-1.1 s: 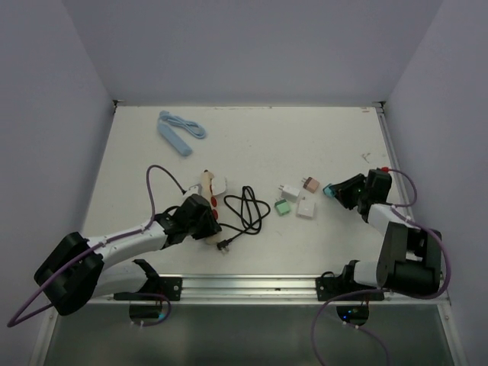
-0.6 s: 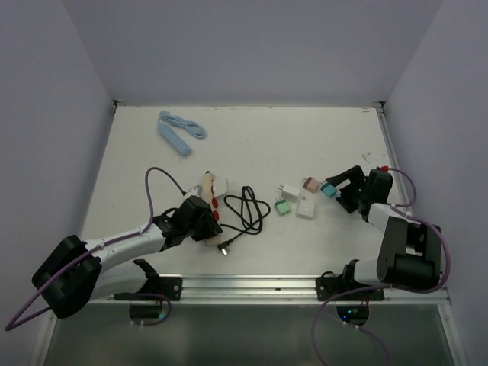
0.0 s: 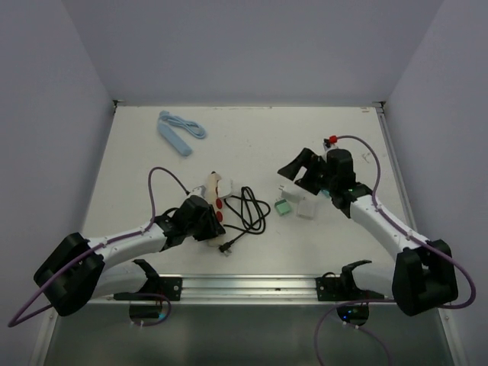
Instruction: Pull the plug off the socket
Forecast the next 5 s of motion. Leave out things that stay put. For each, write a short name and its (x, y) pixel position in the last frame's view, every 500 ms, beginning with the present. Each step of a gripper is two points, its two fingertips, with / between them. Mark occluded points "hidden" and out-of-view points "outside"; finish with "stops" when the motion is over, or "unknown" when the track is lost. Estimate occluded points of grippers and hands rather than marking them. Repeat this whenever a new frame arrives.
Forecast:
beige power strip with red sockets: (214, 210) (217, 211) (218, 211) (219, 212) (220, 216) (222, 222) (221, 225) (223, 227) (218, 226) stops
white plug adapter: (224, 188) (227, 189) (229, 190) (230, 190) (231, 194) (231, 200) (231, 203) (234, 203) (249, 193) (293, 174) (338, 189)
robot's left gripper: (218, 233)/(225, 231) (219, 234)/(226, 233) (220, 235)/(227, 234) (218, 235)/(235, 231) (214, 227)/(231, 224) (221, 223)/(232, 220) (223, 225)/(230, 223) (226, 226)/(232, 224) (219, 226)/(225, 223) stops
robot's right gripper: (279, 172)/(295, 181) (233, 185)/(249, 190) (228, 189)/(235, 191) (229, 190)/(231, 191) (230, 195)/(233, 196) (228, 201)/(230, 202) (229, 203)/(231, 203) (233, 203)/(236, 204) (243, 193)/(246, 194) (301, 166)/(303, 168) (338, 186)/(340, 189)

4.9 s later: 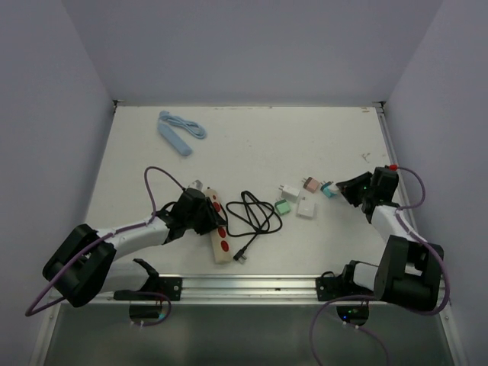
beige power strip with red sockets: (218, 226) (210, 220) (170, 208) (138, 189) (156, 185) (164, 180) (168, 179) stops
white plug adapter: (338, 188) (343, 195) stops
robot's left gripper: (218, 226)/(225, 223) (210, 219)/(216, 216) (169, 205)/(174, 200) (132, 186)/(136, 179) (154, 181)/(159, 176) (166, 180)/(176, 169) (157, 173)/(173, 158) (116, 140)/(141, 126) (52, 138)/(90, 125) (40, 148)/(80, 134) (32, 154)/(72, 137)
robot's right gripper: (338, 185)/(340, 188) (332, 183)/(342, 203) (334, 184)/(346, 204) (325, 187)/(338, 205) (316, 186)/(330, 202) (315, 185)/(329, 201) (319, 175)/(335, 189) (345, 152)/(368, 165) (393, 143)/(428, 157) (411, 157)/(449, 171) (409, 157)/(447, 171)

